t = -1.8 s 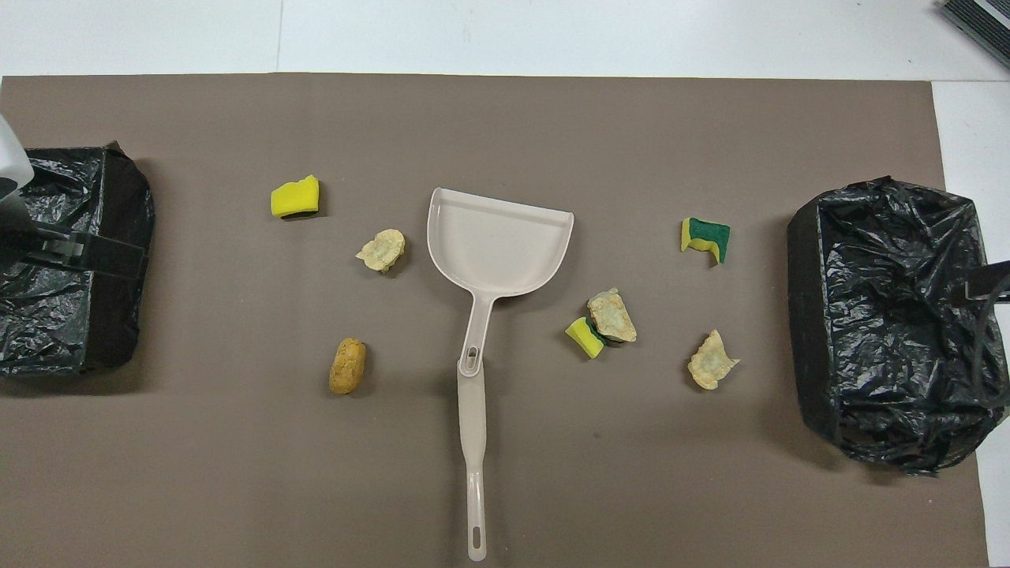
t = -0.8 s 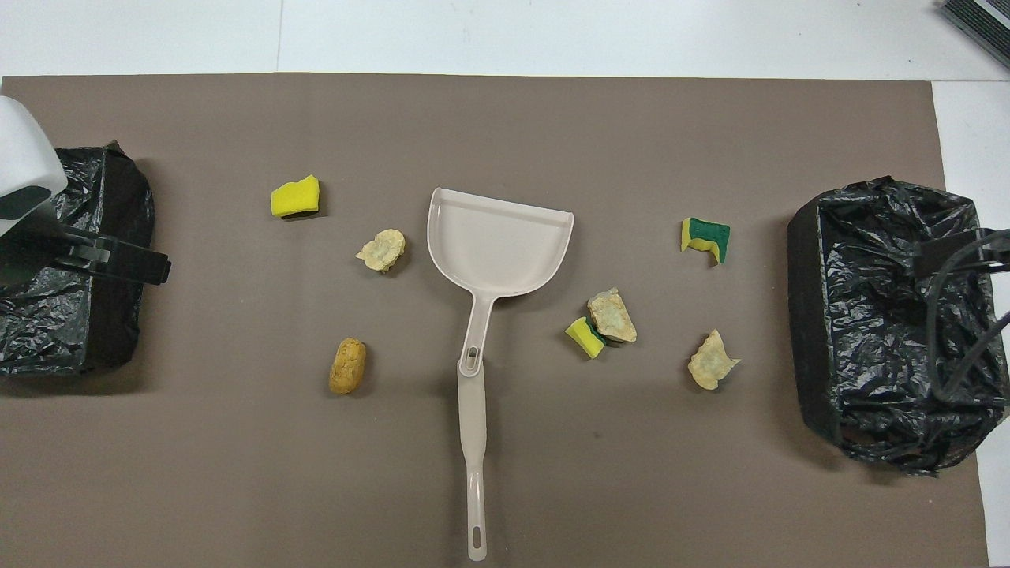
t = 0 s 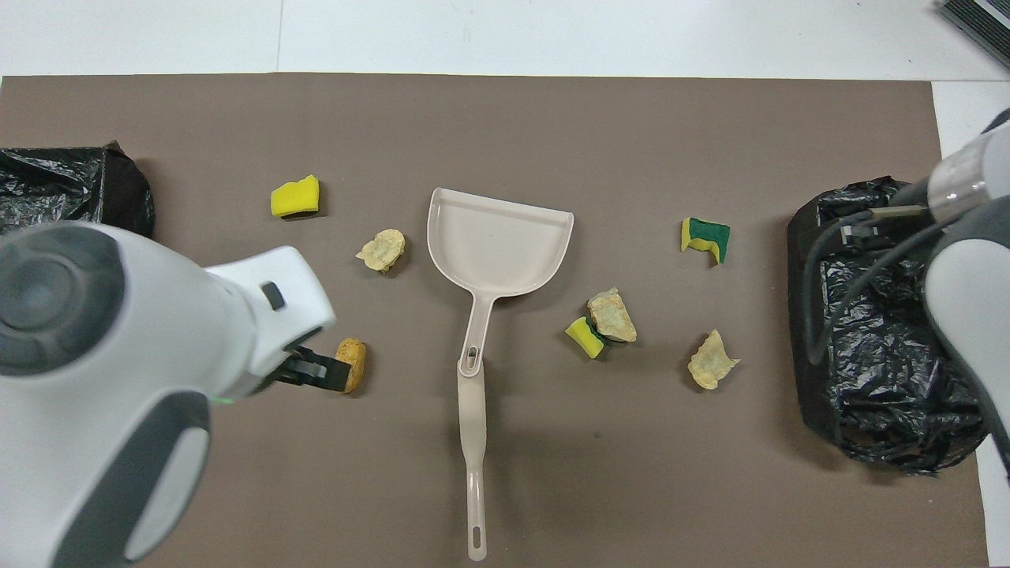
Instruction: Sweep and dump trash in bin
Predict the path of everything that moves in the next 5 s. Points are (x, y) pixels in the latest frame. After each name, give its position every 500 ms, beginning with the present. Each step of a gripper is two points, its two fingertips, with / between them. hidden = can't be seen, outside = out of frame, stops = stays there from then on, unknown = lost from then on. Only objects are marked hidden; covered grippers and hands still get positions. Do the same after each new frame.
beige dustpan: (497, 260) (497, 260) (497, 260) (497, 260) (499, 261) (512, 257) (537, 216) (557, 193) (557, 223) (543, 261) (538, 265)
beige hand brush: (473, 458) (473, 458) (473, 458) (473, 458) (473, 458) hidden hidden (445, 444) (369, 379) (300, 304) (247, 281)
robot's left gripper: (343, 383)/(264, 364) (461, 474)/(389, 460) (481, 483)/(416, 476) (492, 471)/(430, 466) (488, 482)/(432, 477) (477, 488)/(458, 486) (479, 494)/(463, 492) (462, 484)/(446, 482) (370, 413)/(351, 412) (309, 350)/(288, 352) (224, 316)/(205, 314)
robot's right gripper: (856, 258)/(784, 259) (691, 267)/(625, 258) (573, 303)/(513, 284) (515, 336)/(460, 315) (510, 339)/(466, 325) (497, 332)/(477, 328) (540, 287)/(521, 291) (617, 246)/(601, 258) (639, 257)/(630, 275) (616, 266)/(612, 286) (617, 266)/(612, 286)

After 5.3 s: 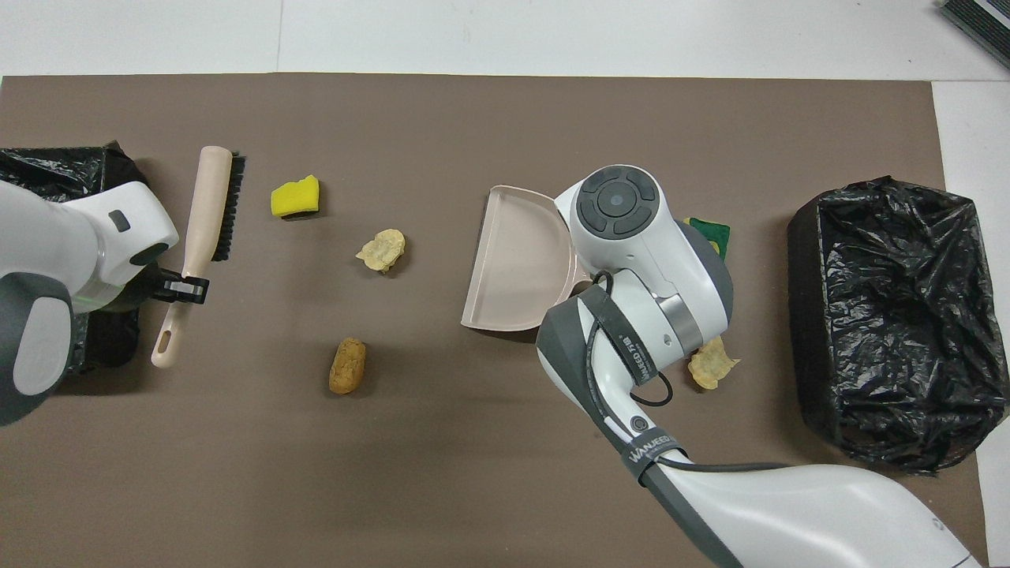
beige dustpan: (538, 265) (526, 276) (520, 291) (519, 296) (519, 298) (518, 312) (515, 326) stops
beige hand brush: (199, 249) (228, 211) (290, 256) (348, 298) (434, 335) (349, 327) (267, 353) (262, 394) (359, 403) (429, 394) (468, 374)
yellow sponge piece: (295, 197) (295, 197) (346, 220) (400, 249) (484, 281) (497, 303) (493, 317) (492, 320) (492, 320) (491, 321) (506, 315)
small striped pastry: (380, 249) (380, 249) (380, 249) (417, 274) (480, 322) (492, 346) (490, 359) (489, 364) (489, 364) (489, 363) (501, 362)
brown oblong nugget: (347, 366) (347, 366) (347, 366) (347, 366) hidden (347, 366) (347, 366) (347, 366) (394, 355) (445, 341) (480, 322)
robot's left gripper: (205, 267)/(187, 263) (224, 249)/(209, 244) (283, 293)/(269, 286) (386, 354)/(370, 349) (460, 374)/(444, 371) (365, 356)/(347, 356) (261, 380)/(242, 384) (309, 432)/(292, 436) (402, 431)/(386, 435) (449, 430)/(433, 433) (497, 395)/(481, 398)
robot's right gripper: (611, 269)/(607, 289) (603, 283)/(599, 303) (599, 291)/(596, 310) (600, 294)/(598, 314) (601, 296)/(599, 316) (594, 294)/(594, 314) (591, 306)/(593, 326) (592, 308)/(594, 328) (592, 308)/(593, 328) (589, 311)/(590, 330) (584, 312)/(585, 331)

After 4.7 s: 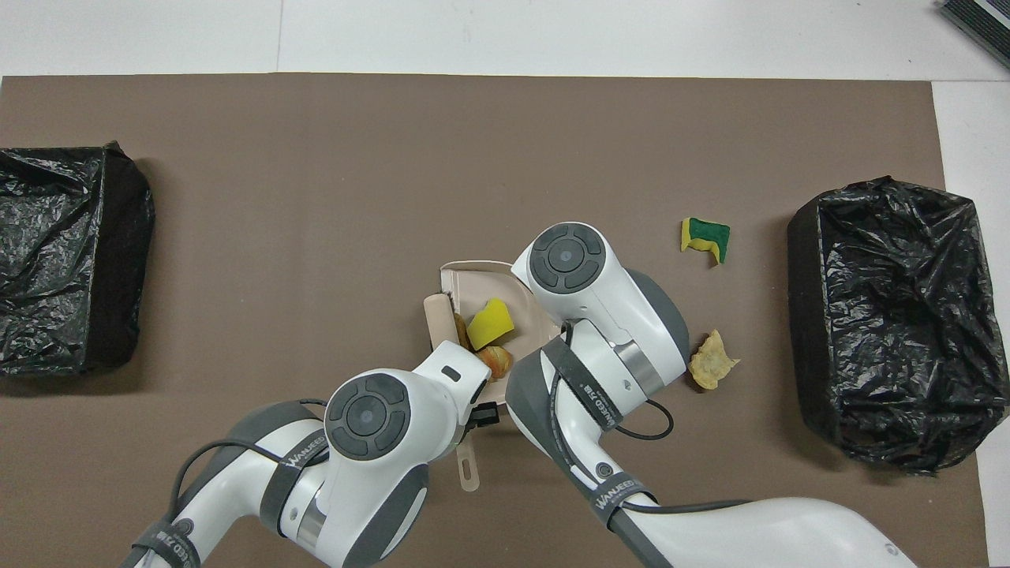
beige dustpan: (513, 331) (511, 330) (498, 322) (497, 322) (589, 274) (744, 243) (874, 264) (915, 283) (951, 316) (964, 321) (876, 279)
beige hand brush: (451, 390) (477, 365) (412, 397) (400, 405) (407, 447) (441, 494) (459, 508) stops
yellow sponge piece: (491, 322) (515, 311) (509, 306) (507, 305) (604, 261) (758, 233) (887, 252) (930, 268) (889, 284) (868, 292) (869, 293)
small striped pastry: (489, 363) (508, 361) (502, 358) (500, 358) (587, 315) (735, 287) (865, 304) (908, 321) (869, 332) (852, 337) (852, 338)
brown oblong nugget: (464, 336) (490, 313) (474, 315) (472, 314) (566, 266) (718, 235) (848, 252) (890, 269) (855, 278) (838, 281) hidden
robot's left gripper: (470, 417)/(454, 420) (496, 402)/(480, 406) (432, 428)/(415, 432) (401, 472)/(384, 475) (423, 496)/(407, 498) (451, 541)/(434, 542) (469, 549)/(450, 549) (483, 510)/(422, 510) (333, 399)/(258, 389) (153, 335)/(59, 318) (140, 286)/(44, 267)
robot's right gripper: (589, 311)/(591, 331) (578, 312)/(579, 331) (581, 299)/(584, 319) (602, 286)/(604, 307) (696, 251)/(697, 273) (843, 236)/(843, 257) outside outside outside outside (935, 293)/(922, 314)

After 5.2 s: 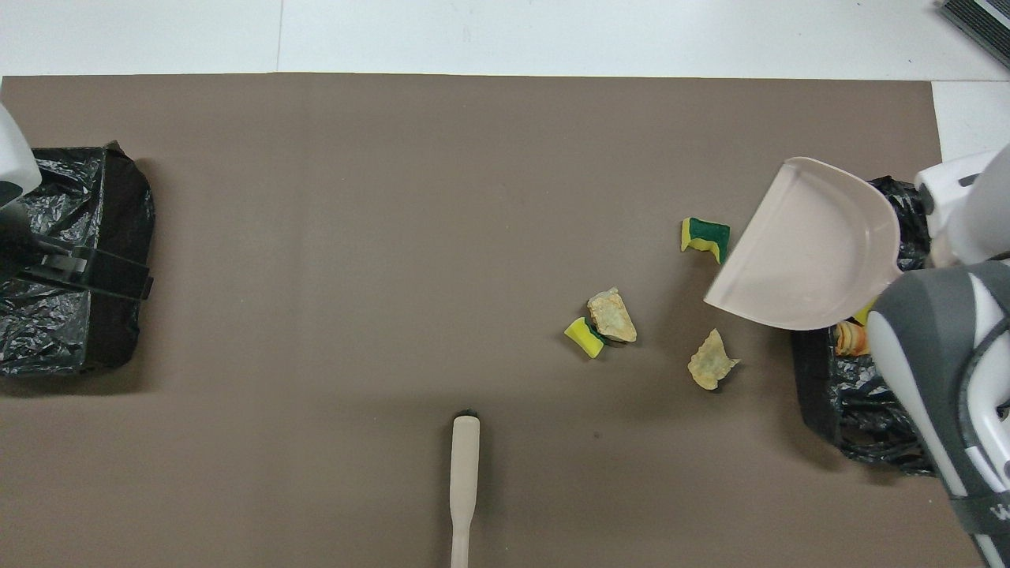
beige dustpan: (821, 256) (702, 233) (538, 243) (480, 271) (476, 278) stops
beige hand brush: (462, 505) (462, 505) (462, 505) (462, 505) (462, 505) hidden (462, 505) (463, 505) (464, 504) (465, 498) (550, 463)
robot's left gripper: (135, 284)/(38, 265) (128, 282)/(31, 264) (112, 279)/(14, 264) (106, 279)/(8, 264) (114, 280)/(16, 264) (97, 277)/outside (97, 277)/outside (97, 277)/outside (97, 277)/outside (97, 277)/outside (169, 282)/(77, 264)
robot's right gripper: (855, 298)/(838, 316) (670, 309)/(648, 317) (543, 331)/(521, 332) (479, 342)/(458, 340) (487, 353)/(447, 349) (489, 413)/(425, 408) (479, 515)/(414, 515) (486, 560)/(436, 558) (470, 562)/(453, 561) (471, 558)/(454, 557) (559, 535)/(540, 535)

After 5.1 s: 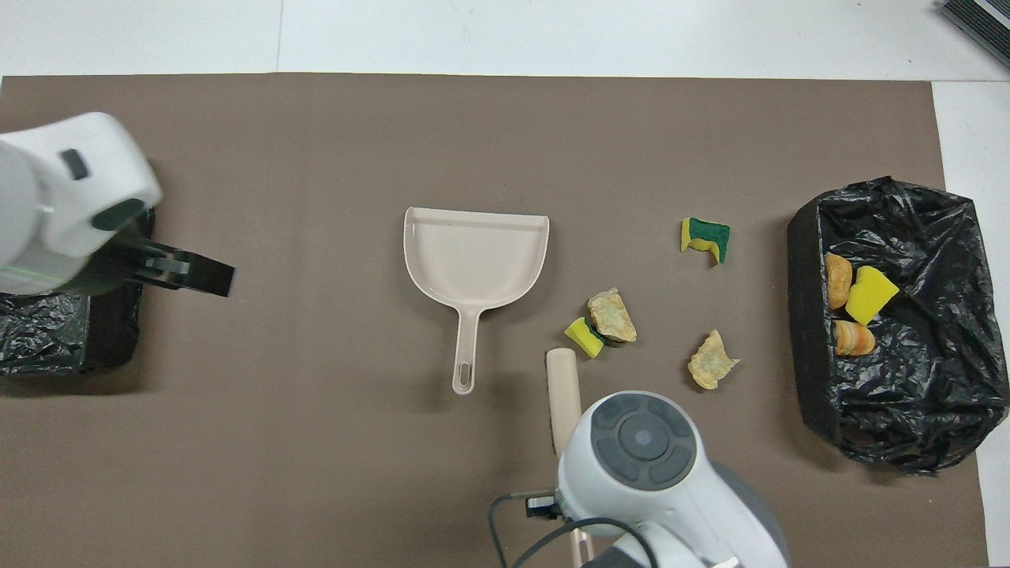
beige dustpan: (475, 279) (475, 279) (475, 279) (460, 258) (445, 236) (410, 250) (409, 270) (445, 311) (469, 336) stops
beige hand brush: (571, 454) (698, 354) (762, 268) (735, 280) (704, 298) (682, 330) (699, 344) (736, 353) (742, 377) (689, 386) (603, 394)
green and yellow sponge piece: (705, 238) (705, 238) (705, 238) (678, 249) (650, 261) (619, 287) (622, 292) (627, 292) (627, 292) (622, 292) (562, 301)
small yellow sponge piece with green backing: (585, 336) (585, 336) (585, 336) (585, 336) (585, 336) (584, 350) (585, 353) (585, 355) (585, 355) (582, 356) (528, 372)
pale bread chunk: (612, 316) (612, 316) (612, 316) (612, 316) (612, 316) (600, 322) (598, 322) (598, 320) (598, 320) (595, 321) (543, 335)
pale dumpling piece: (712, 361) (712, 361) (712, 361) hidden hidden hidden hidden (714, 361) (711, 363) (668, 368) (581, 376)
robot's left gripper: (239, 284)/(154, 266) (437, 335)/(373, 318) (494, 337)/(439, 326) (464, 321)/(445, 315) (395, 294)/(379, 281) (345, 290)/(336, 272) (342, 311)/(337, 290) (384, 341)/(383, 320) (395, 349)/(394, 328) stops
robot's right gripper: (592, 503)/(573, 505) (718, 395)/(700, 397) (787, 301)/(770, 307) (780, 289)/(765, 296) (719, 335)/(705, 341) (707, 370)/(692, 376) (742, 384)/(726, 388) (775, 398)/(759, 402) (776, 430)/(759, 433) (700, 421)/(684, 422) (616, 424)/(600, 424)

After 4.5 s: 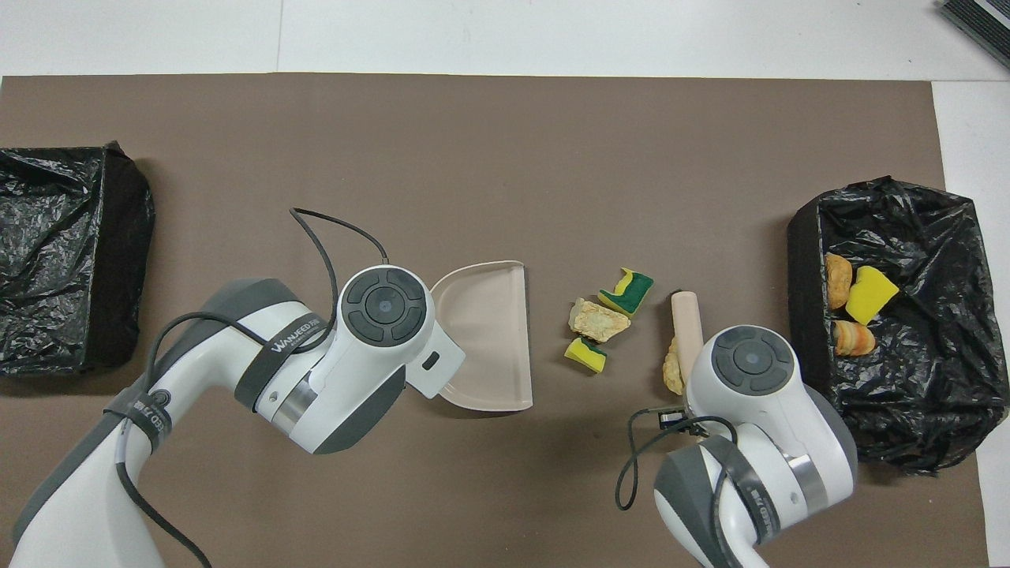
beige dustpan: (469, 336) (466, 334) (465, 333) (466, 333) (466, 333) (462, 329) (445, 323) (362, 295) (231, 250) (81, 232) (0, 226)
beige hand brush: (694, 385) (609, 394) (537, 397) (516, 390) (553, 380) (627, 338) (678, 311) (674, 300) (652, 284) hidden hidden
green and yellow sponge piece: (627, 292) (566, 301) (508, 302) (473, 296) (472, 295) (467, 290) (454, 282) (375, 252) (247, 206) (92, 186) (8, 178)
small yellow sponge piece with green backing: (585, 355) (532, 371) (485, 377) (463, 371) (464, 371) (458, 365) (437, 354) (352, 327) (222, 289) hidden hidden
pale bread chunk: (598, 320) (546, 334) (494, 337) (461, 327) (462, 325) (458, 320) (441, 314) (357, 288) (225, 246) (78, 229) (0, 222)
pale dumpling piece: (674, 368) (587, 375) (512, 375) (484, 368) (496, 372) (492, 369) (475, 363) (394, 340) (268, 301) (106, 283) (17, 276)
robot's left gripper: (393, 351)/(392, 330) (392, 352)/(390, 331) (392, 354)/(390, 333) (394, 355)/(392, 334) (394, 354)/(392, 334) (390, 351)/(388, 330) (371, 338)/(370, 317) (263, 304)/(264, 280) (61, 268)/(57, 243) outside outside
robot's right gripper: (705, 423)/(689, 424) (622, 421)/(606, 422) (531, 446)/(515, 445) (511, 440)/(494, 439) (562, 430)/(545, 429) (639, 379)/(621, 378) (701, 347)/(683, 347) (691, 344)/(672, 345) (640, 323)/(622, 323) (541, 346)/(523, 345) (523, 427)/(505, 429)

